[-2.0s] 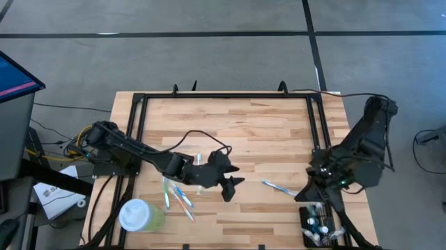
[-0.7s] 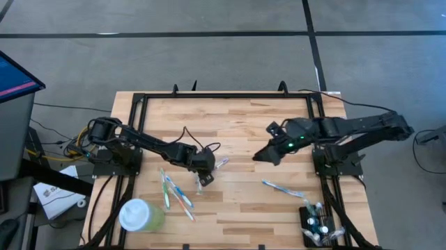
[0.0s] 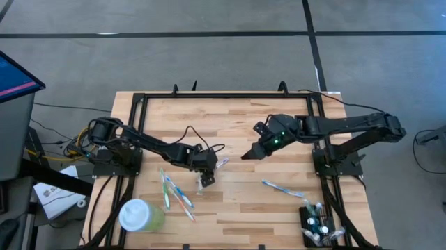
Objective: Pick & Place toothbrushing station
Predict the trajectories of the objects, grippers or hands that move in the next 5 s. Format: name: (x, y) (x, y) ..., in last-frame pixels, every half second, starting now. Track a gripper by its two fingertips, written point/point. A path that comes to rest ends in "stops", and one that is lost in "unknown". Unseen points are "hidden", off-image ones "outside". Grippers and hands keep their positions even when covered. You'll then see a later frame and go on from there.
purple and white toothbrush: (213, 171) (213, 171) (213, 170) (214, 167) (219, 168) (222, 168) (225, 167) (227, 166) (227, 163) (226, 158) (226, 152)
robot's left gripper: (209, 162)/(213, 172) (204, 165)/(209, 176) (204, 166)/(208, 177) (206, 169)/(207, 172) (213, 169)/(213, 169) (216, 169)/(216, 170) (217, 170)/(217, 171) (222, 168)/(222, 169) (223, 163)/(223, 163) (222, 160)/(222, 160) (223, 153)/(223, 153)

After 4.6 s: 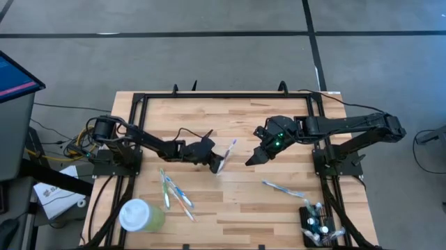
purple and white toothbrush: (226, 157) (226, 151) (226, 146) (234, 163) (235, 175) (232, 178) (234, 172) (231, 169) (230, 165) (228, 151) (225, 151)
robot's left gripper: (223, 158)/(223, 158) (223, 151)/(223, 151) (223, 149)/(223, 149) (230, 166)/(230, 166) (229, 179)/(229, 179) (228, 182)/(228, 182) (231, 174)/(231, 174) (225, 173)/(225, 173) (225, 169)/(225, 169) (224, 153)/(224, 153) (218, 154)/(218, 154)
robot's right gripper: (246, 164)/(250, 162) (246, 164)/(250, 161) (246, 164)/(250, 161) (248, 167)/(251, 164) (248, 164)/(250, 160) (244, 156)/(246, 152) (244, 155)/(250, 155) (245, 150)/(251, 150) (247, 149)/(254, 150) (242, 146)/(250, 147) (233, 144)/(240, 146)

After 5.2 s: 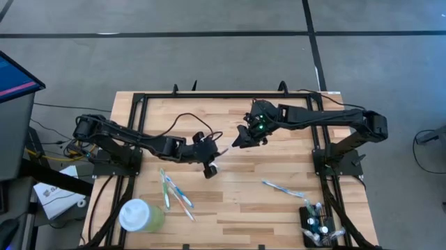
purple and white toothbrush: (224, 151) (227, 149) (228, 150) (229, 150) (230, 152) (231, 152) (231, 152) (232, 153) stops
robot's left gripper: (220, 154)/(220, 154) (222, 153)/(222, 153) (224, 152)/(224, 152) (225, 152)/(225, 152) (227, 154)/(227, 154) (227, 153)/(227, 153) (228, 154)/(228, 154) (228, 155)/(228, 155) stops
robot's right gripper: (232, 146)/(239, 147) (231, 144)/(238, 145) (231, 143)/(238, 145) (231, 143)/(238, 144) (233, 144)/(237, 145) (233, 148)/(238, 149) (234, 149)/(237, 150) (235, 150)/(237, 151) (235, 153)/(238, 153) stops

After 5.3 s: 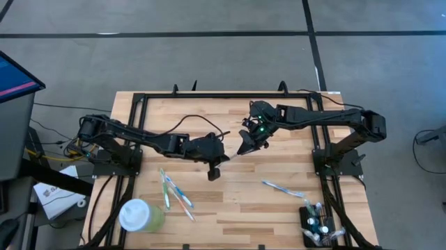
purple and white toothbrush: (233, 156) (233, 157) (233, 161) (233, 161) (233, 161) (233, 161) (233, 161) (233, 161) (248, 164) (283, 161) (312, 178)
robot's left gripper: (229, 158)/(229, 158) (229, 159)/(229, 159) (229, 162)/(229, 162) (229, 163)/(229, 163) (229, 163)/(229, 163) (229, 163)/(229, 163) (229, 163)/(229, 163) (228, 163)/(228, 164) (215, 139)/(217, 147) (213, 139)/(217, 146) (214, 147)/(218, 153)
robot's right gripper: (238, 153)/(240, 154) (237, 154)/(241, 155) (237, 160)/(240, 161) (237, 157)/(239, 158) (237, 158)/(240, 159) (237, 159)/(240, 160) (238, 160)/(239, 160) (239, 160)/(239, 160) (251, 164)/(251, 164) (293, 160)/(293, 160) (321, 177)/(321, 177)

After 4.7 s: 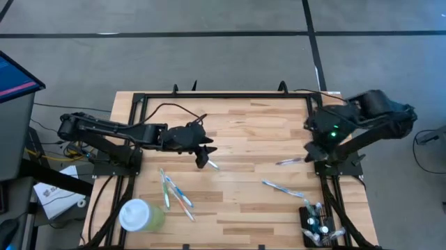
purple and white toothbrush: (296, 160) (320, 187) (337, 213) (340, 231) (336, 235) hidden hidden hidden hidden hidden hidden
robot's left gripper: (213, 141)/(217, 148) (214, 150)/(218, 155) (212, 156)/(217, 161) (212, 156)/(217, 161) (214, 159)/(218, 164) (217, 165)/(221, 170) stops
robot's right gripper: (306, 161)/(306, 161) (328, 188)/(328, 188) (354, 211)/(354, 211) (358, 232)/(358, 232) (349, 236)/(349, 235) (345, 239)/(345, 237) (341, 240)/(341, 238) (337, 238)/(337, 236) (336, 240)/(336, 237) (336, 242)/(336, 236) (336, 248)/(337, 233)

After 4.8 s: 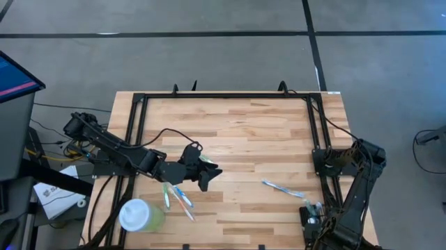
robot's left gripper: (218, 166)/(222, 170) (218, 166)/(222, 170) (218, 166)/(222, 170) (218, 166)/(222, 170) (218, 166)/(222, 170) (219, 166)/(222, 171) (218, 166)/(222, 171) (220, 163)/(224, 167) (223, 156)/(227, 160) (211, 156)/(216, 158) (207, 161)/(213, 161)
robot's right gripper: (336, 246)/(336, 234) (336, 247)/(336, 233) (336, 247)/(336, 234) (334, 243)/(334, 235) (333, 239)/(333, 228) (327, 240)/(326, 230) (315, 226)/(314, 218) (291, 208)/(291, 200) (267, 190)/(267, 182) (239, 166)/(238, 160) (233, 173)/(231, 169)

